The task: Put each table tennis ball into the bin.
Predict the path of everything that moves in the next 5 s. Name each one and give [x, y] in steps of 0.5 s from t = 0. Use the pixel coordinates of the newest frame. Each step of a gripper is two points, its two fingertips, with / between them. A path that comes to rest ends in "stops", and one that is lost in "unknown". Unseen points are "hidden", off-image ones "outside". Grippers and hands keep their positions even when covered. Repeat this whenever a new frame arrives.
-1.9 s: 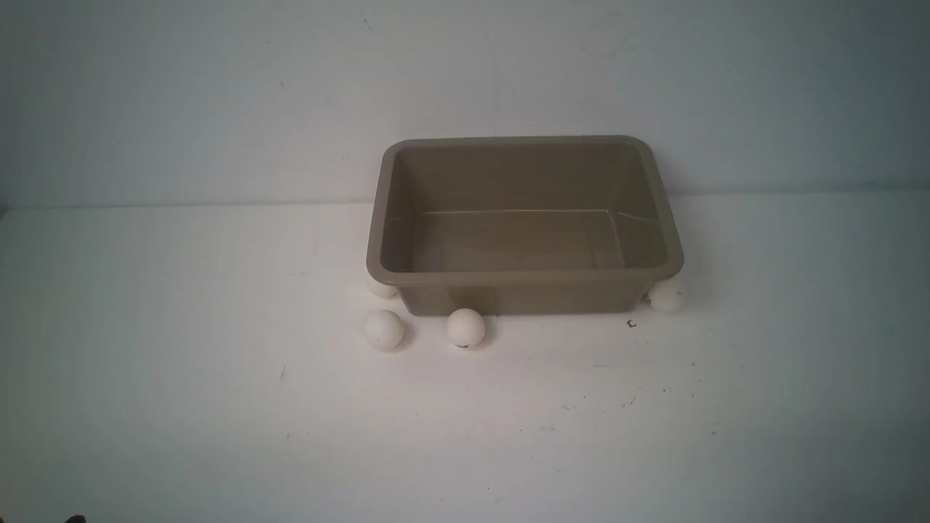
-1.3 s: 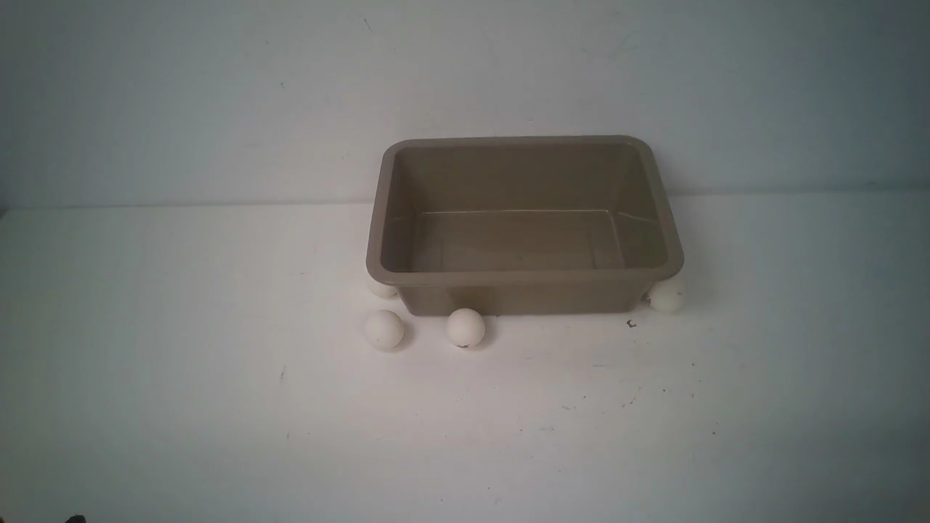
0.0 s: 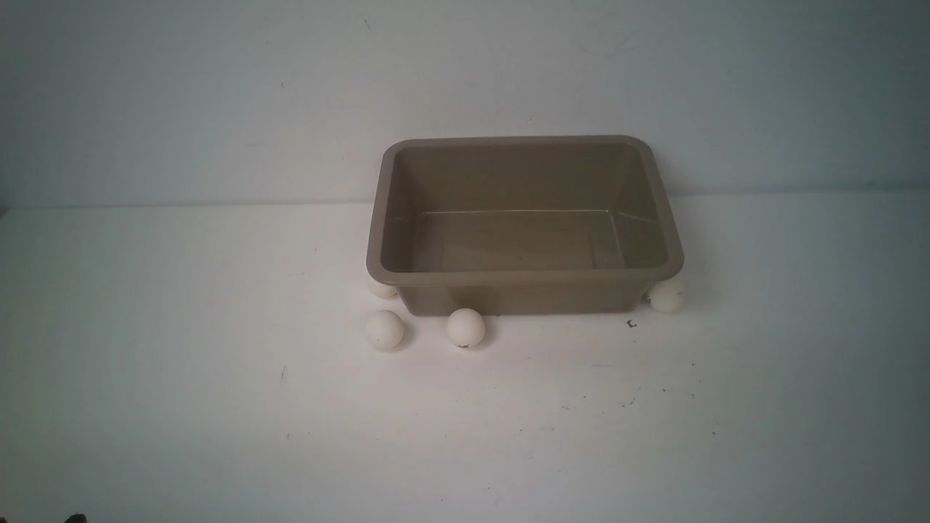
white table tennis ball: [384, 280] [384, 280] [384, 280] [384, 280] [384, 280] [384, 280] [384, 280] [384, 280] [384, 280] [368, 279] [353, 277]
robot's left gripper: outside [42, 506]/[88, 489] [9, 421]/[79, 436] [111, 367]/[167, 394] [176, 300]/[243, 343] [181, 299]/[247, 341] stops
robot's right gripper: outside outside outside [792, 346]/[831, 305] [703, 316]/[738, 286] [683, 310]/[715, 284] [663, 301]/[695, 277] [661, 308]/[692, 285] [664, 305]/[688, 287] [663, 303]/[689, 283] [664, 295]/[695, 270]

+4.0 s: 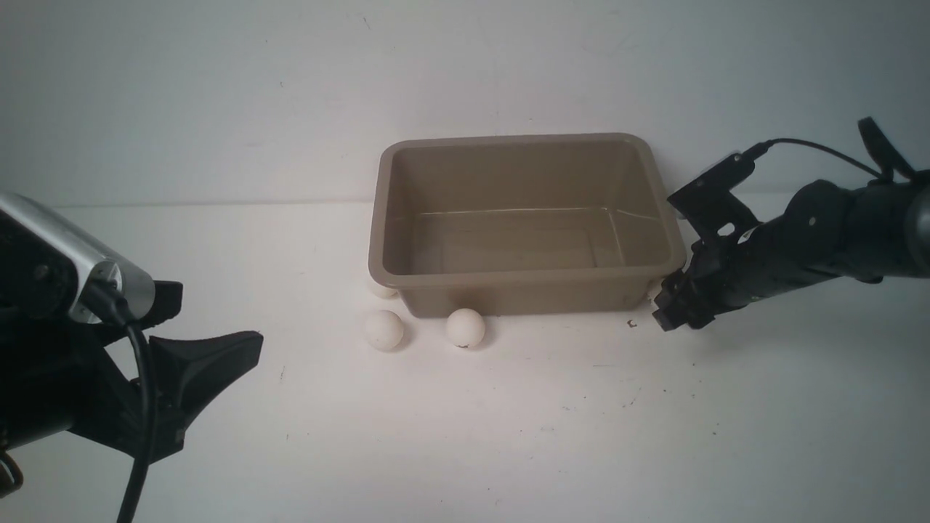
tan plastic bin: [525, 224] [521, 224] [517, 224] [516, 224] [516, 224] [516, 224] [516, 224] [516, 224] [514, 224] [506, 227] [504, 228]
white table tennis ball: [666, 293] [662, 292] [659, 291] [662, 296] [668, 305] [673, 314] hidden hidden [690, 253] [701, 187] [624, 178]
white table tennis ball: hidden hidden [673, 254] [675, 255] [680, 255] [680, 258] [683, 262] [693, 261] hidden [716, 266] [713, 264]
white table tennis ball: [384, 280] [368, 279] [353, 277] [346, 276] stops
robot's right gripper: [664, 305]/[688, 287] [663, 303]/[689, 283] [664, 295]/[695, 270] [700, 278]/[734, 255] [691, 286]/[726, 268] [673, 312]/[706, 293] [666, 324]/[698, 306] [658, 349]/[689, 334] [668, 311]/[694, 297] [696, 203]/[727, 185] [598, 173]/[626, 155]

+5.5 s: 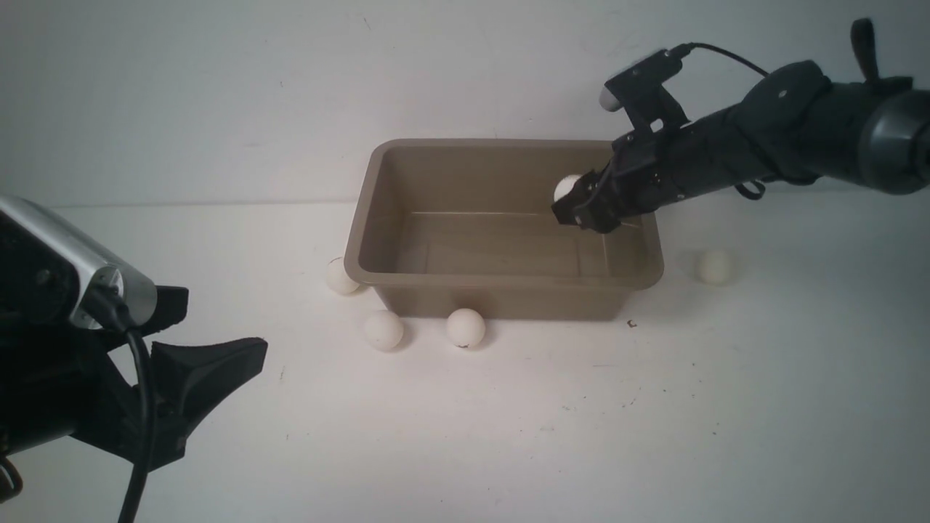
white table tennis ball: [573, 193] [541, 253] [514, 231] [504, 233] [503, 239] [514, 240] [527, 236] [535, 236] [541, 238] [542, 238] [513, 229]
white table tennis ball: [713, 264] [715, 266] [715, 266] [715, 266] [715, 267] [715, 269] hidden hidden [580, 190] [577, 206] [588, 254]
robot's right gripper: [558, 212]/[584, 193] [625, 122]/[671, 99] [709, 224]/[754, 198] [697, 264]/[735, 242] [701, 261]/[732, 241] [699, 274]/[727, 255] [698, 269]/[722, 253] [706, 146]/[734, 129] [572, 175]/[594, 158] [565, 206]/[589, 186] [618, 118]/[659, 87]

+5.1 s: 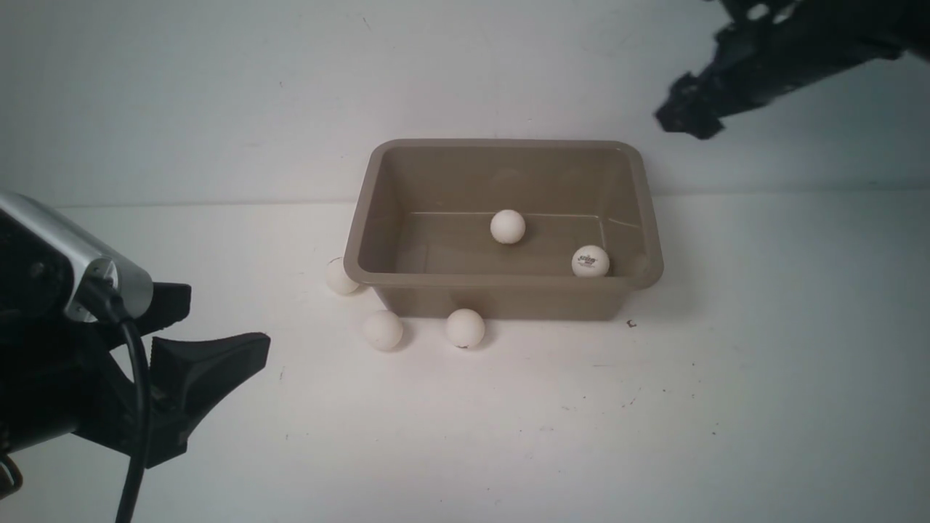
white table tennis ball: [507, 227] [491, 235] [488, 248] [488, 261] [483, 269] [479, 270] [478, 268] [478, 267] [478, 267] [469, 261] [465, 257]
white table tennis ball: [590, 263] [586, 248] [584, 235] [583, 241] [579, 252] [577, 252] [577, 248] [577, 247] [584, 232] [570, 215] [551, 215]
white table tennis ball: hidden hidden hidden hidden hidden hidden [663, 150] [586, 176] [533, 282] hidden [397, 283]
white table tennis ball: [465, 328] [464, 331] [453, 338] [443, 352] [428, 363] [411, 372] [393, 375] [373, 378] [344, 384] [302, 389] [267, 395]
white table tennis ball: [384, 330] [384, 330] [384, 330] [384, 330] [384, 330] [384, 330] [380, 330] [371, 331] [356, 331] [341, 327] [328, 320]
robot's left gripper: [194, 304]/[258, 346] [194, 304]/[258, 346] [194, 304]/[258, 346] [194, 303]/[258, 345] [194, 304]/[258, 346] [195, 305]/[259, 347] [196, 305]/[259, 347] [196, 306]/[260, 347] [230, 349]/[285, 376] [245, 362]/[298, 373] [237, 375]/[288, 385]
robot's right gripper: [662, 122]/[704, 90] [692, 229]/[728, 201] [673, 258]/[698, 225] [650, 258]/[666, 223] [636, 272]/[651, 240] [642, 238]/[655, 215] [670, 144]/[687, 118] [569, 182]/[581, 156] [545, 203]/[569, 167] [546, 115]/[575, 73] [547, 106]/[573, 62]

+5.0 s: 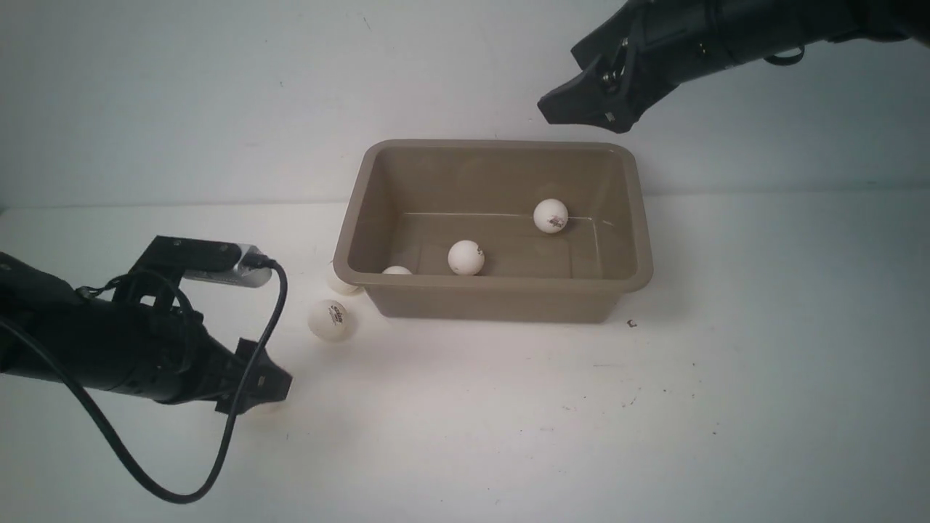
white table tennis ball: [465, 257] [466, 260] [466, 260] [466, 260] [466, 260] [494, 259] [542, 254] [564, 237] [557, 239] [536, 245] [510, 243]
white table tennis ball: [551, 215] [534, 219] stops
white table tennis ball: [267, 395] hidden hidden [330, 182] [411, 186] [404, 256] [403, 245] [405, 256] [406, 259] [410, 255] [411, 253]
white table tennis ball: [328, 320] [310, 314] [293, 307] [280, 296] [273, 283] [275, 272] [283, 263] [295, 264] [307, 268] [312, 267] [348, 207]
robot's left gripper: [237, 375]/[288, 385] [197, 378]/[252, 391] [212, 408]/[245, 414] [295, 217]/[325, 227] [408, 183]/[432, 194] [423, 188]/[462, 202] [240, 156]/[279, 175] [253, 231]/[283, 255] [283, 233]/[313, 253] [295, 252]/[316, 265] [303, 170]/[323, 181]
robot's right gripper: [547, 106]/[573, 62] [545, 116]/[569, 71] [544, 127]/[565, 83] [540, 124]/[562, 81] [539, 122]/[562, 82] [539, 131]/[560, 91] [538, 136]/[558, 97] stops

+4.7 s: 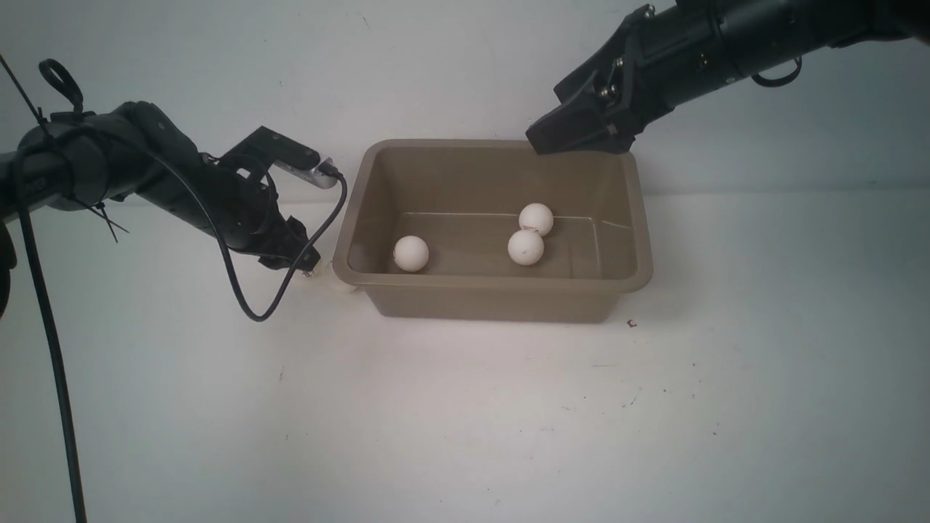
white table tennis ball: [526, 247] [500, 240] [491, 237] [490, 235] [488, 234] [495, 235] [501, 234] stops
white table tennis ball: [312, 266] [371, 167] [442, 182] [516, 239] [591, 295] hidden hidden hidden hidden hidden hidden
robot's left gripper: [295, 250]/[314, 261] [342, 106]/[360, 117] [426, 174]/[439, 186] [345, 129]/[375, 152] [258, 154]/[272, 184] [299, 211]/[309, 237] [319, 245]/[327, 271] [327, 251]/[335, 276] [341, 270]/[348, 294] [344, 295]/[345, 298] [332, 300]/[333, 305]

